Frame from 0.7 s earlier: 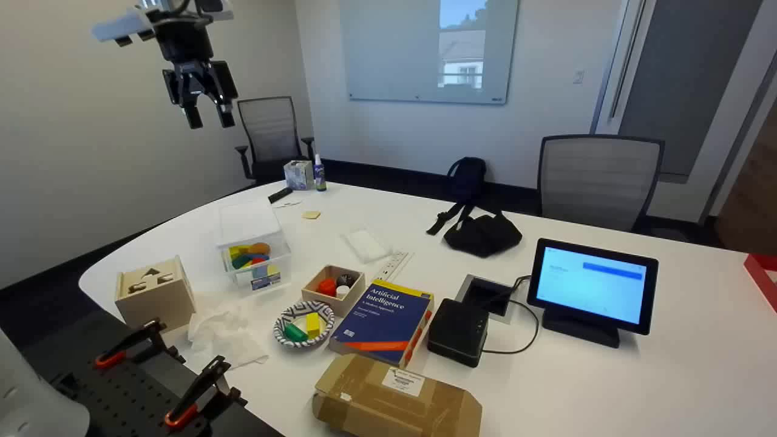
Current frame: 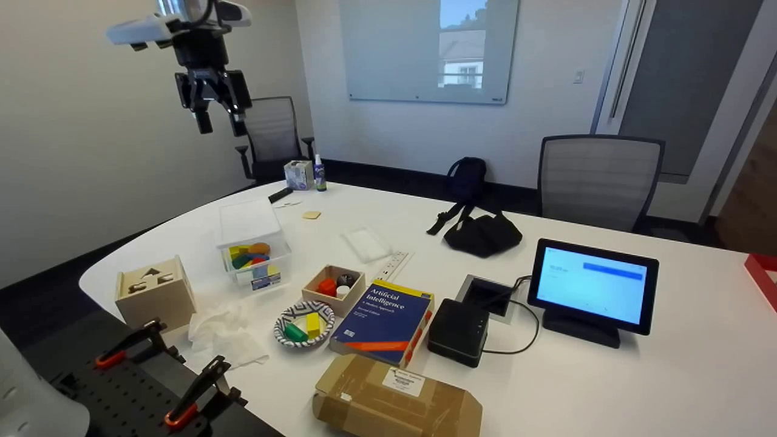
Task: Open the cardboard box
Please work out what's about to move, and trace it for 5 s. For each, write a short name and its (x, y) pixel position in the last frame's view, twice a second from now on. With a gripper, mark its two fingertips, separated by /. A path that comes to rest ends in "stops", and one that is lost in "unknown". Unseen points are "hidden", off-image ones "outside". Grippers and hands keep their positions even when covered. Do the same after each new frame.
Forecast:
brown cardboard box: (397, 401) (397, 401) (397, 401) (397, 401) (397, 401) (397, 401) (405, 402) (410, 403) (413, 403) (415, 402) (413, 397)
gripper: (240, 134)/(208, 132) (287, 202)/(252, 180) (334, 295)/(307, 250) (356, 319)/(337, 268) (342, 352)/(333, 296) (359, 419)/(357, 363) outside/(398, 425) outside/(419, 413) outside/(421, 410) (428, 434)/(420, 402) (429, 384)/(418, 355)

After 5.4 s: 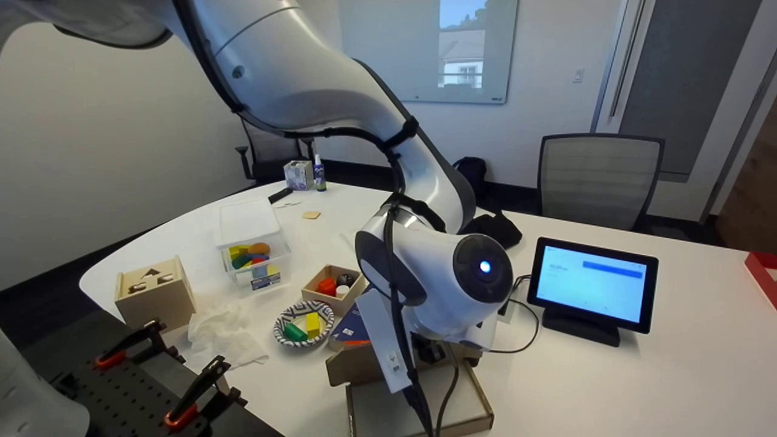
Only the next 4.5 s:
brown cardboard box: (412, 388) (410, 380) (406, 374) (401, 373) (398, 378) (395, 382) stops
gripper: (414, 347)/(403, 321) (398, 340)/(387, 316) (395, 314)/(383, 294) (383, 323)/(371, 304) (381, 336)/(368, 317) (378, 343)/(365, 324) (376, 345)/(363, 326) (374, 343)/(352, 312) (368, 313)/(341, 284) (352, 299)/(320, 269)

